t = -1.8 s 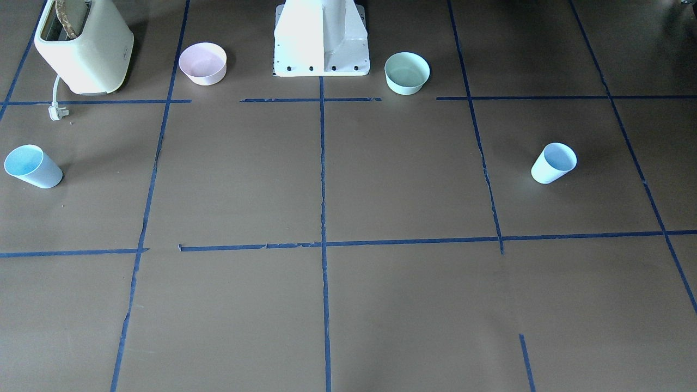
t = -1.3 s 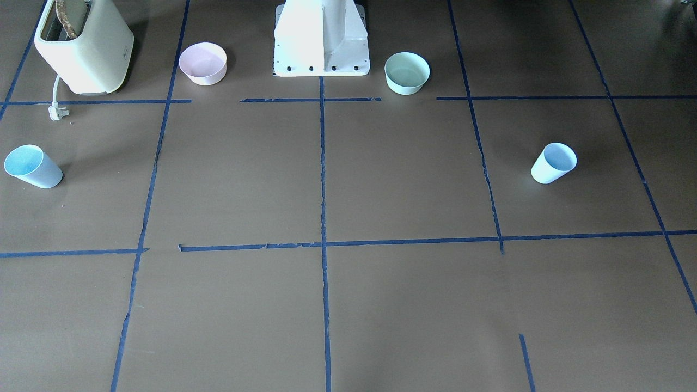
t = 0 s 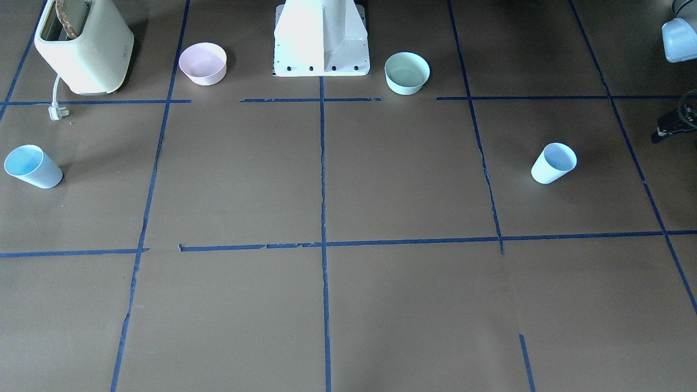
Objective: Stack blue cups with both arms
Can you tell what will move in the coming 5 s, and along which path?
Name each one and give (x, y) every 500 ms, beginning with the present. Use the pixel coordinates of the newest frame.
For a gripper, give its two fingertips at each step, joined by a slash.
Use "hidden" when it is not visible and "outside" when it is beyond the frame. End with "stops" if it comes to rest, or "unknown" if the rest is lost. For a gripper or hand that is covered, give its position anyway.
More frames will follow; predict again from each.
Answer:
pale blue cup: (553, 163) (553, 163) (553, 163) (536, 162) (459, 158) (382, 154) (341, 157) (322, 161) stops
robot's left gripper: (695, 145)/(655, 139) (628, 157)/(593, 152) (602, 155)/(568, 150) (588, 156)/(556, 151) (541, 168)/(538, 167) (412, 158)/(411, 158) (341, 156)/(339, 156) (340, 159)/(339, 159) (343, 156)/(334, 157) (369, 150)/(332, 150) (399, 156)/(360, 157)
robot's right gripper: outside outside outside outside outside outside outside outside outside outside (1, 149)/outside

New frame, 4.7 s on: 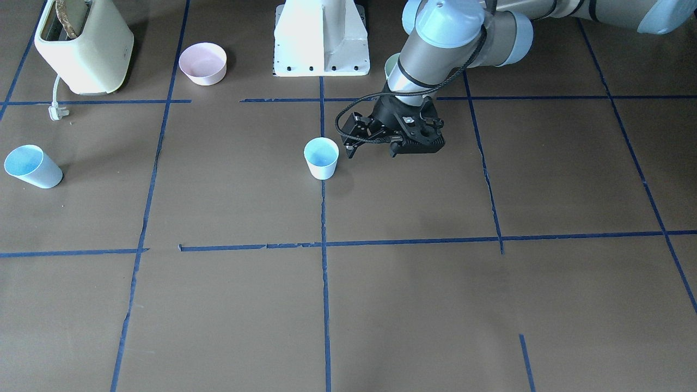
blue cup: (34, 167) (34, 167) (34, 167) (36, 166) (55, 161) (144, 154) (233, 146) (318, 138) stops
robot's left gripper: (387, 154)/(348, 154) (402, 156)/(364, 157) (408, 157)/(370, 159) (410, 157)/(372, 160) (410, 156)/(372, 158) (435, 144)/(397, 145) (464, 145)/(427, 147) stops
robot's right gripper: outside (16, 147)/outside (32, 152)/outside (37, 165)/(7, 166) (43, 163)/(42, 163) (171, 145)/(170, 145) (290, 142)/(289, 143) (309, 147)/(307, 147) stops

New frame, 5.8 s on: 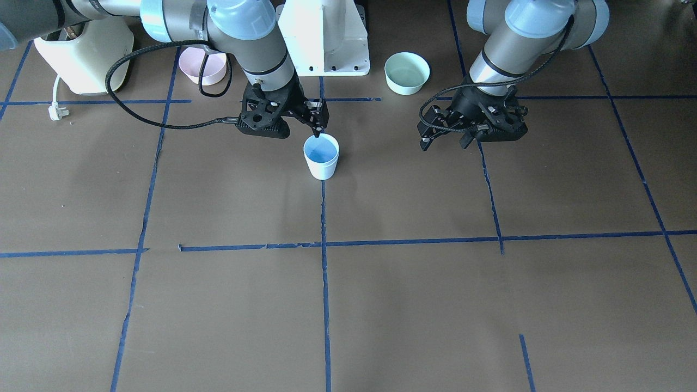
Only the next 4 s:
robot's left gripper: (460, 146)/(424, 147) (464, 147)/(428, 148) (541, 159)/(502, 158) (663, 167)/(620, 160) outside outside outside outside outside
robot's right gripper: (324, 144)/(294, 140) (281, 142)/(239, 134) (192, 168)/(146, 163) (93, 175)/(42, 174) (2, 175)/outside outside outside stops

